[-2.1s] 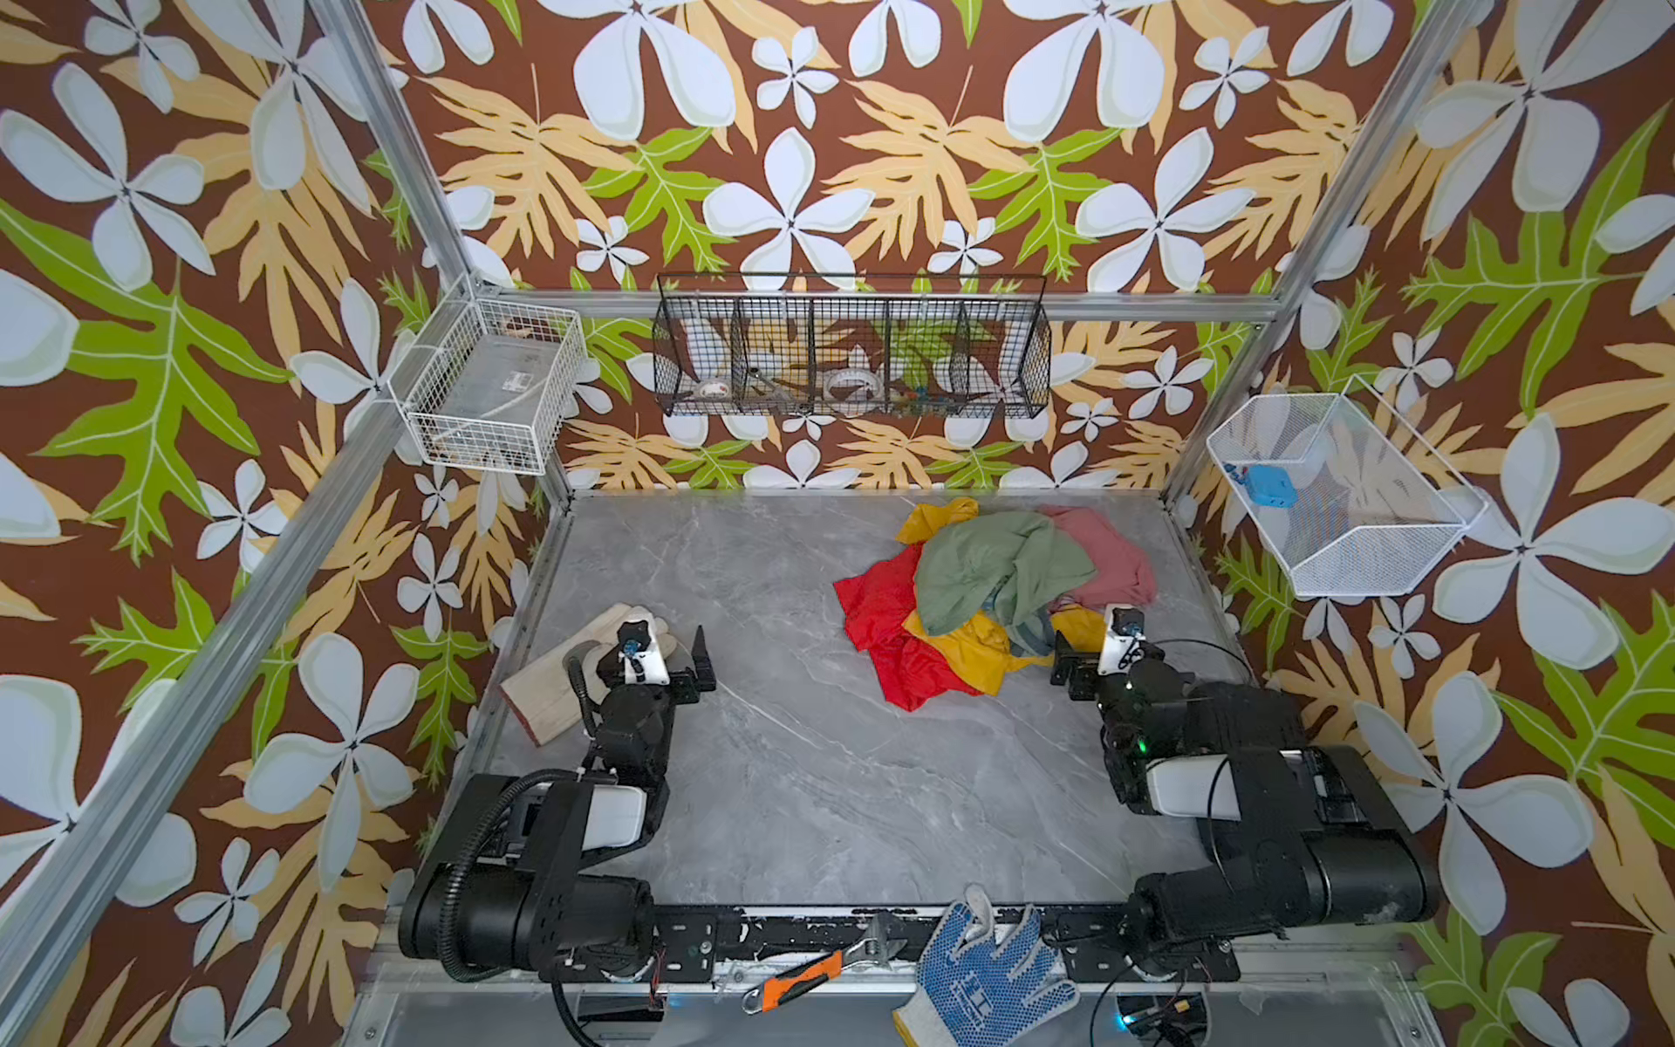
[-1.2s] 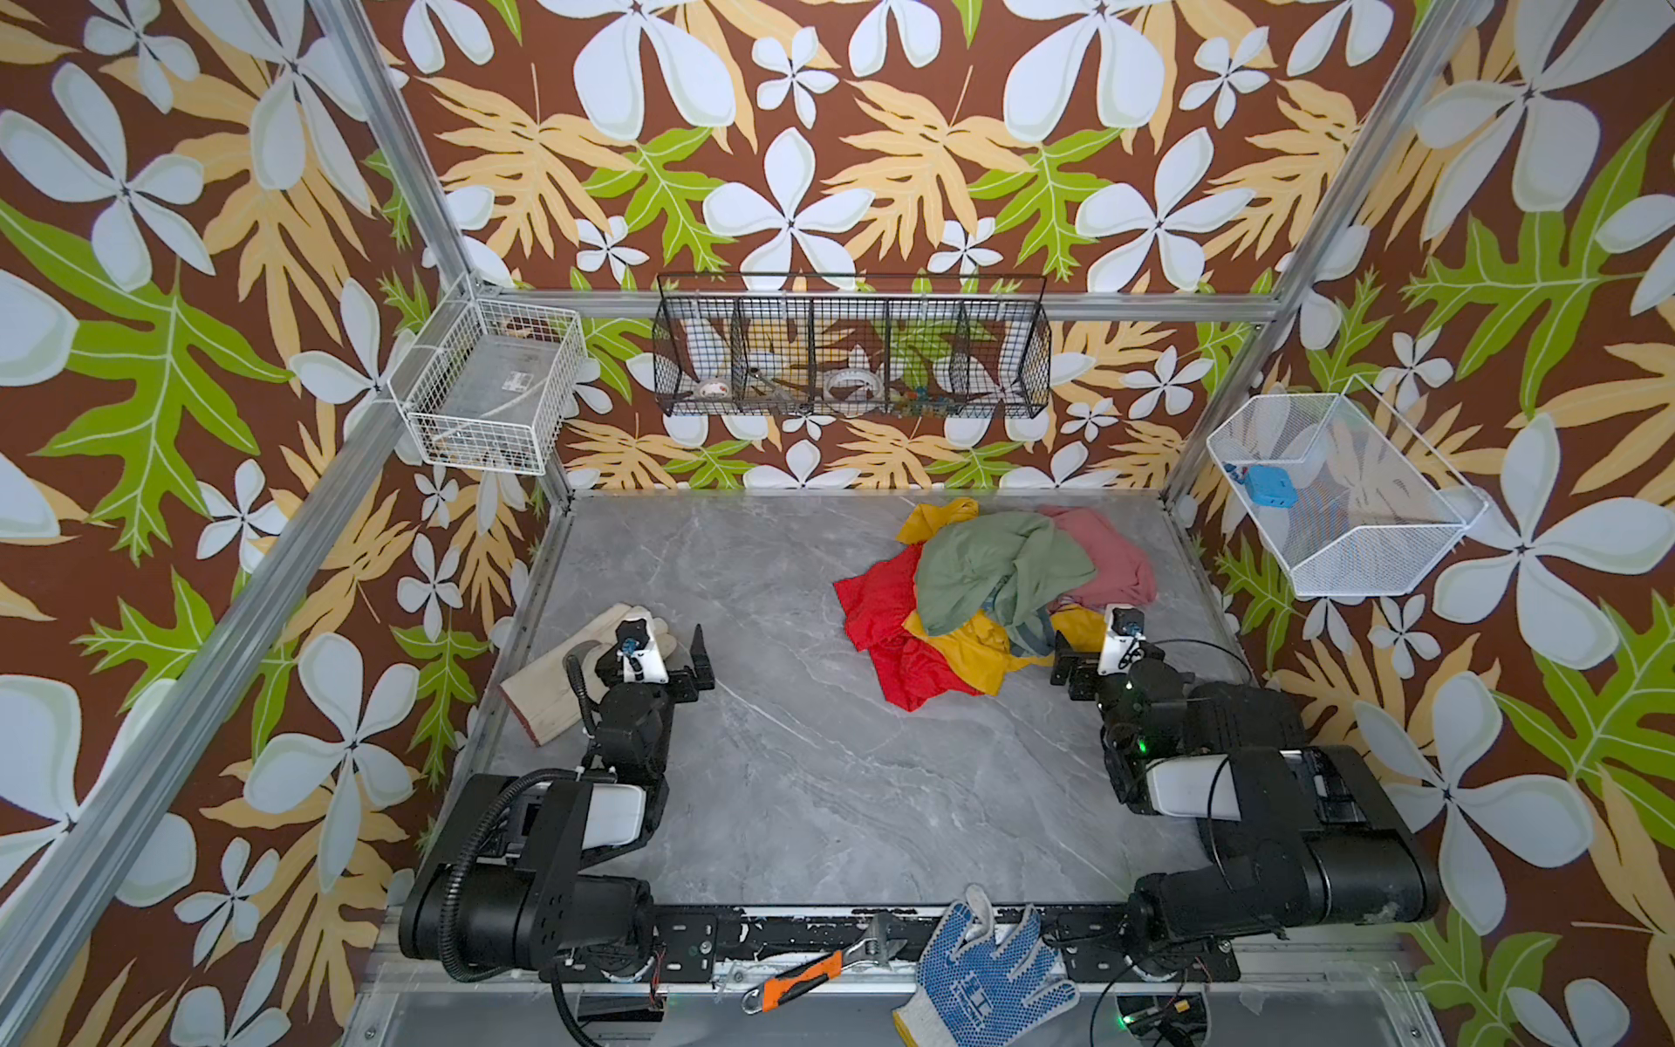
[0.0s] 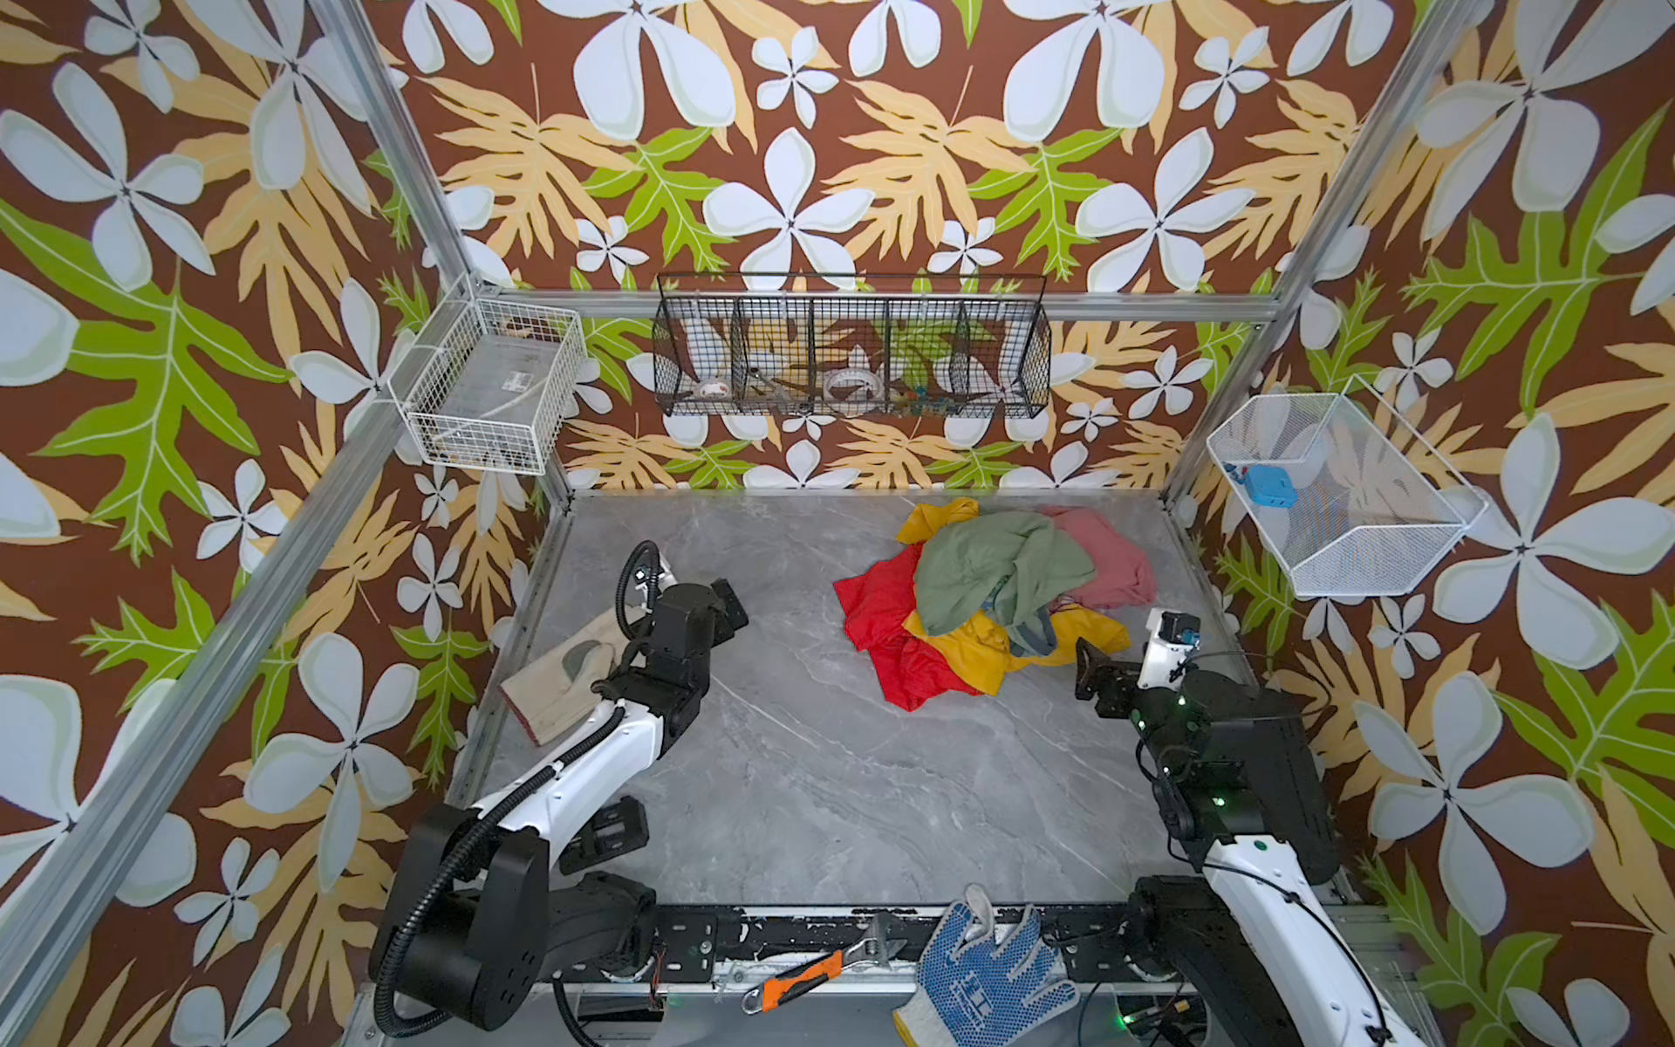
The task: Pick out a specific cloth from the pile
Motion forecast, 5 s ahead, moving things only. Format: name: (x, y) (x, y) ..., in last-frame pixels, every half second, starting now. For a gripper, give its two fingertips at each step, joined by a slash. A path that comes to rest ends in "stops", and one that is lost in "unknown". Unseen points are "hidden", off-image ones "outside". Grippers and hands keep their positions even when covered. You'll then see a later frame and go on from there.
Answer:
red cloth: (898, 626) (898, 626) (898, 626) (896, 623) (892, 616) (890, 610) (892, 594) (903, 599) (912, 599) (908, 599) (885, 584)
robot's left gripper: (662, 613)/(722, 584) (653, 632)/(713, 601) (653, 646)/(712, 614) (649, 647)/(710, 616) (640, 654)/(701, 620) (653, 651)/(713, 620) (751, 619)/(810, 612) (872, 602)/(925, 611) (909, 605)/(939, 608) (905, 585)/(907, 585) (877, 557)/(879, 557)
robot's right gripper: (1078, 642)/(1139, 647) (980, 682)/(1027, 665) (923, 693)/(962, 659) (894, 695)/(919, 660) (907, 678)/(908, 675) (904, 617)/(905, 616) (911, 579)/(912, 578) (915, 586)/(916, 586) (922, 585)/(923, 584) (925, 593)/(935, 590) (931, 597)/(967, 585)

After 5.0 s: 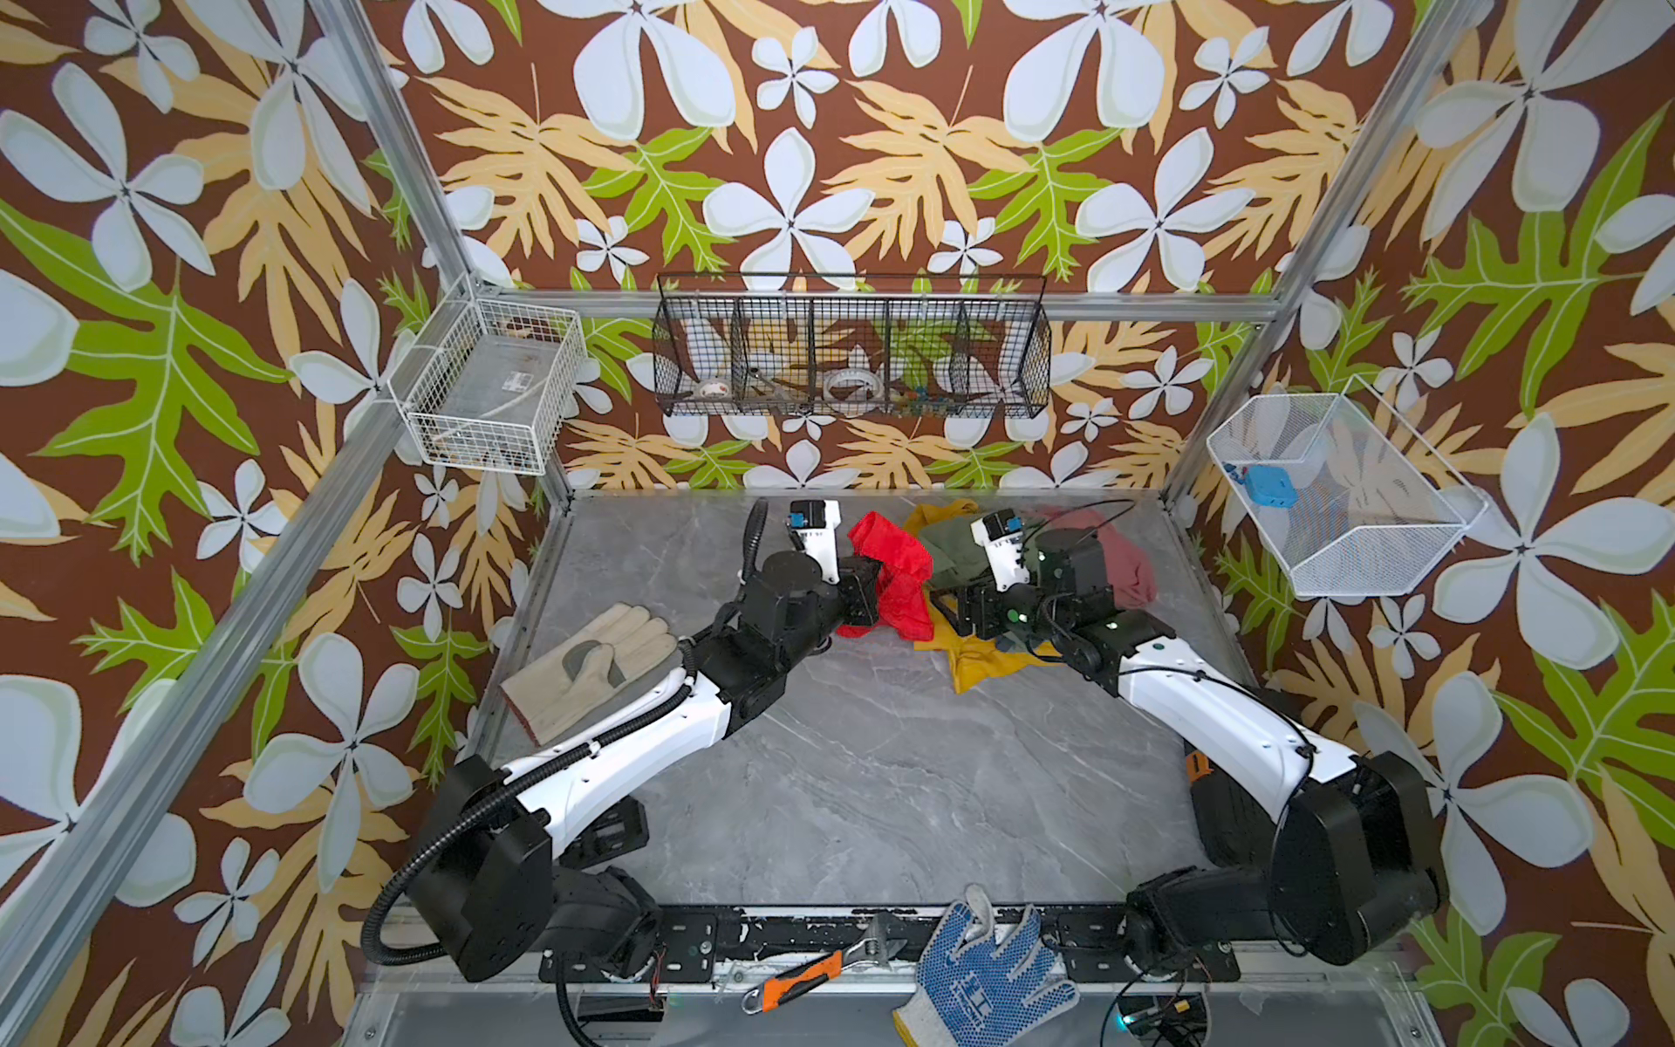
red cloth: (885, 584) (872, 576) (843, 571) (811, 547) (750, 559) (737, 586) (740, 612) (740, 645) stops
green cloth: (997, 565) (992, 565) (983, 567) (976, 571) stops
robot's left gripper: (877, 557)/(879, 557) (864, 526)/(866, 525) (846, 471)/(849, 471) (748, 378)/(752, 378) (680, 374)/(683, 374) (713, 408)/(716, 407) (717, 490)/(719, 489) (656, 602)/(658, 601) (687, 676)/(689, 674) (745, 705)/(770, 696) (739, 694)/(789, 676)
robot's right gripper: (931, 597)/(967, 585) (942, 641)/(978, 632) (958, 648)/(992, 643) (963, 632)/(999, 627) (980, 629)/(1018, 622) (992, 632)/(1032, 625) (999, 637)/(1040, 631) stops

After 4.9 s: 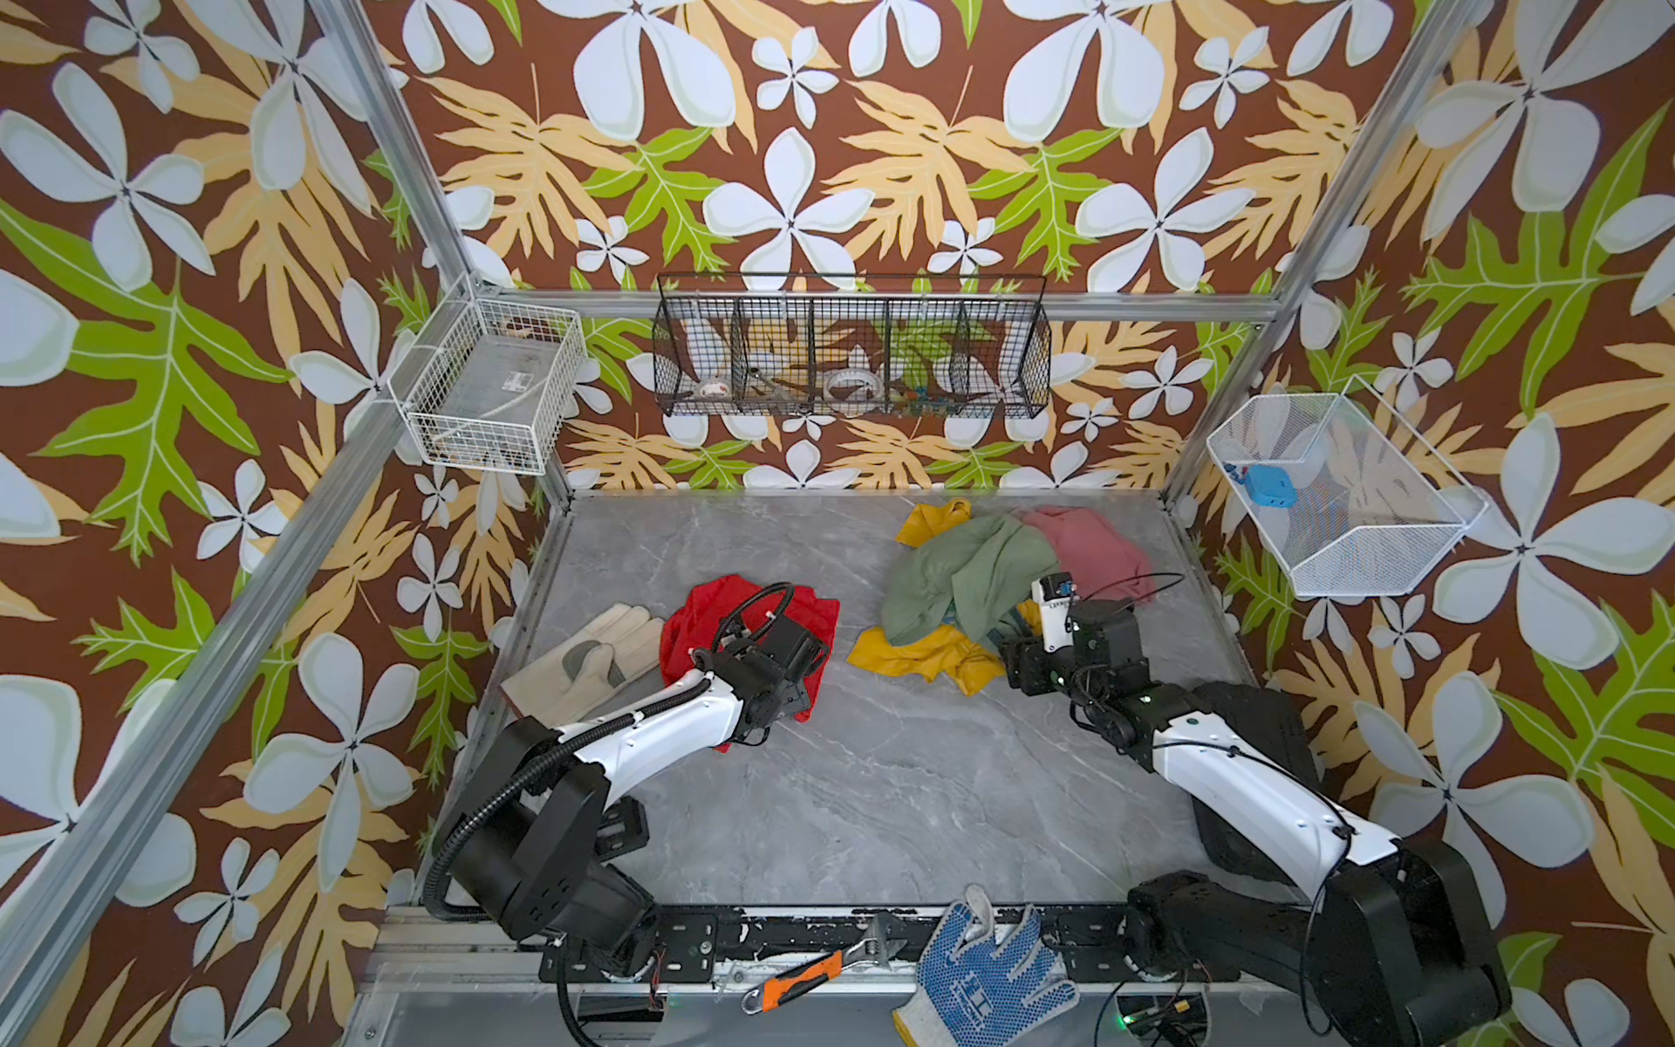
red cloth: (746, 652) (742, 656) (741, 657) (741, 657) (746, 660) (743, 665) (712, 667) stops
robot's left gripper: (737, 708)/(786, 689) (772, 643)/(825, 637) (792, 667)/(838, 670) (819, 662)/(822, 663) (818, 635)/(820, 635) (754, 617)/(757, 616) (688, 645)/(690, 644) (673, 693)/(677, 690) (658, 701)/(699, 676) (635, 696)/(681, 669) (658, 678)/(715, 657)

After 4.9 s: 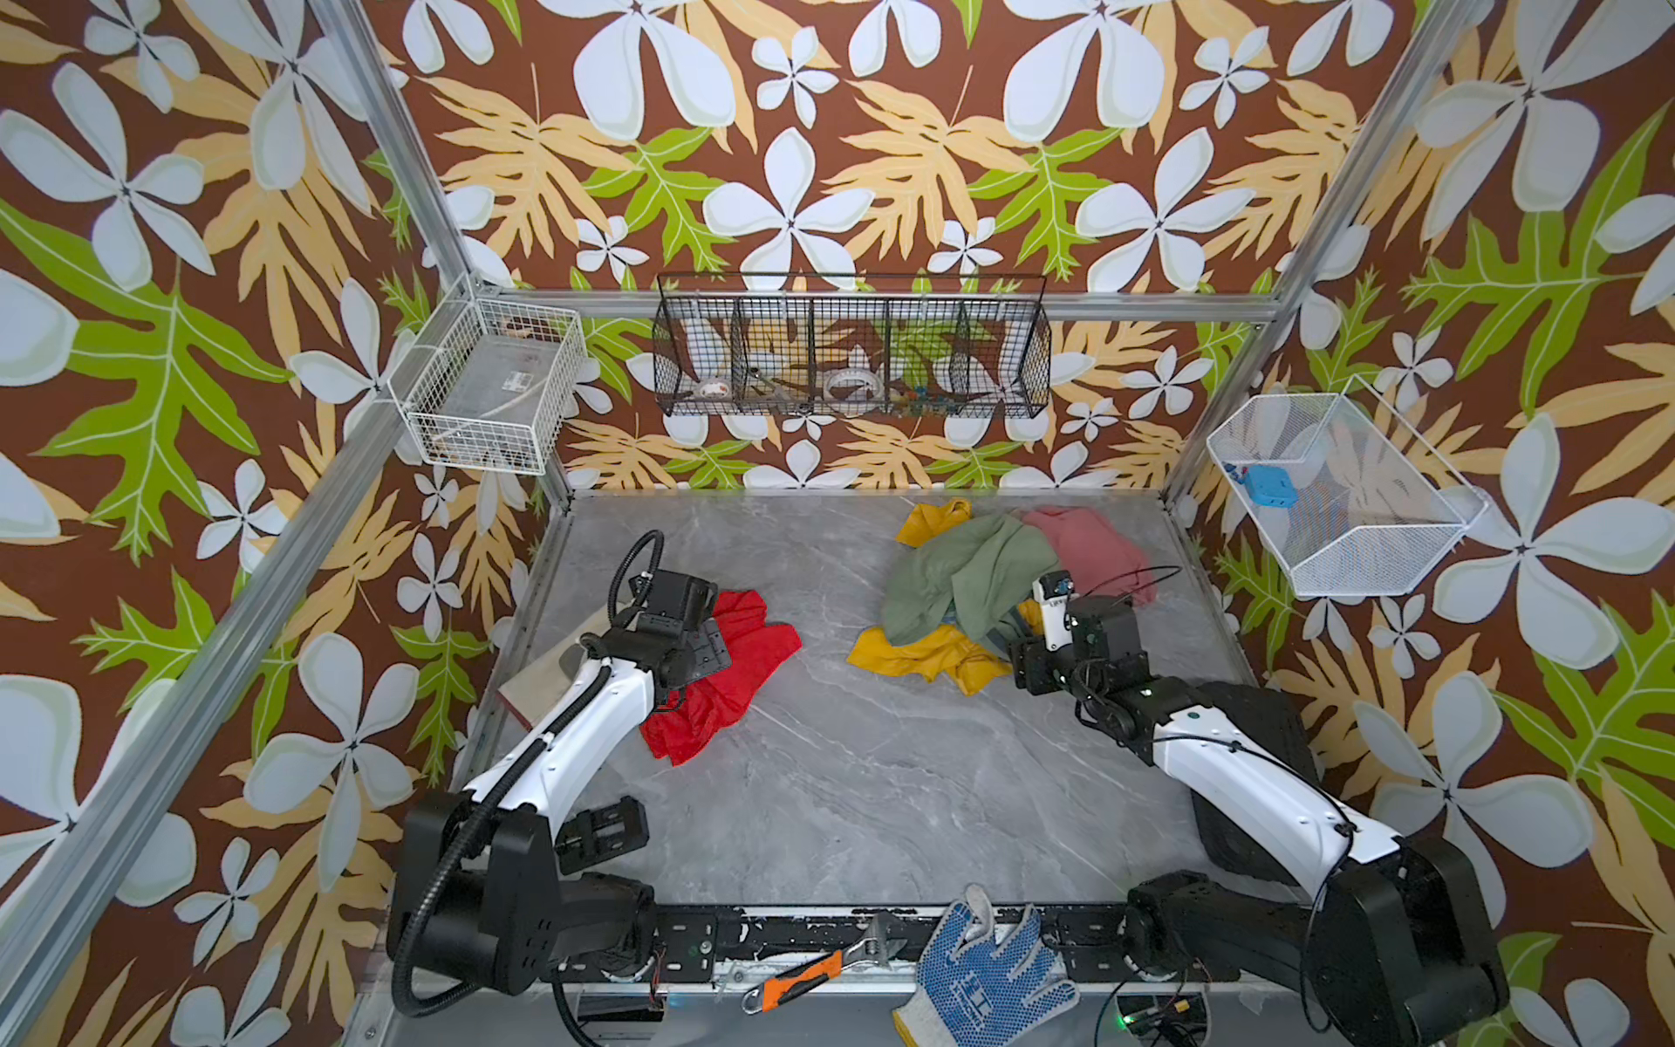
red cloth: (715, 670) (717, 670) (735, 642) (732, 596) (733, 568) stops
robot's left gripper: (654, 672)/(711, 648) (682, 686)/(728, 673) (735, 647)/(744, 644) (738, 573)/(747, 569) (722, 571)/(731, 567) (712, 587)/(740, 573) (701, 586)/(754, 558) (687, 600)/(742, 568) (664, 626)/(720, 590) (650, 636)/(707, 598) (626, 651)/(685, 612)
robot's right gripper: (1008, 646)/(1052, 638) (1015, 642)/(1061, 633) (1019, 628)/(1066, 620) (1029, 614)/(1078, 607) (1036, 617)/(1086, 612) (1043, 621)/(1097, 615) (1058, 622)/(1115, 616) (1066, 626)/(1124, 623) (1090, 640)/(1148, 646) (1111, 655)/(1161, 669) (1072, 640)/(1121, 644)

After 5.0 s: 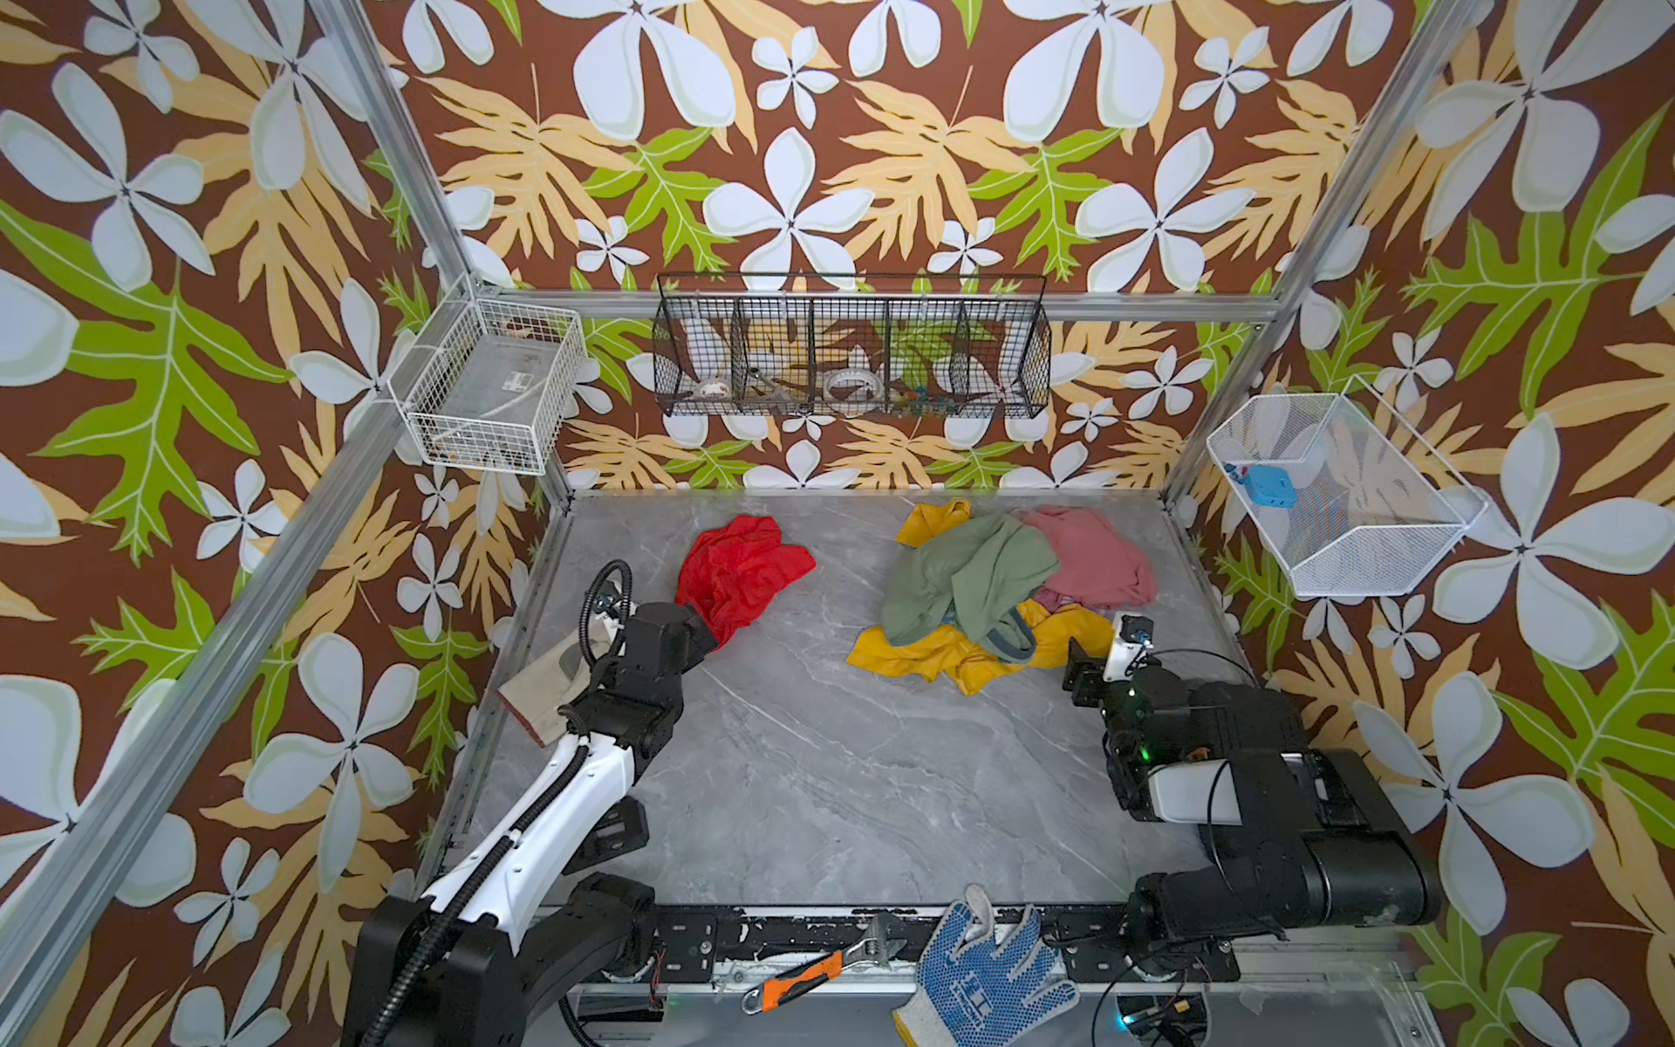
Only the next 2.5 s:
robot's left gripper: (626, 651)/(685, 612) (577, 684)/(644, 653) (607, 656)/(672, 638) (613, 644)/(679, 630) stops

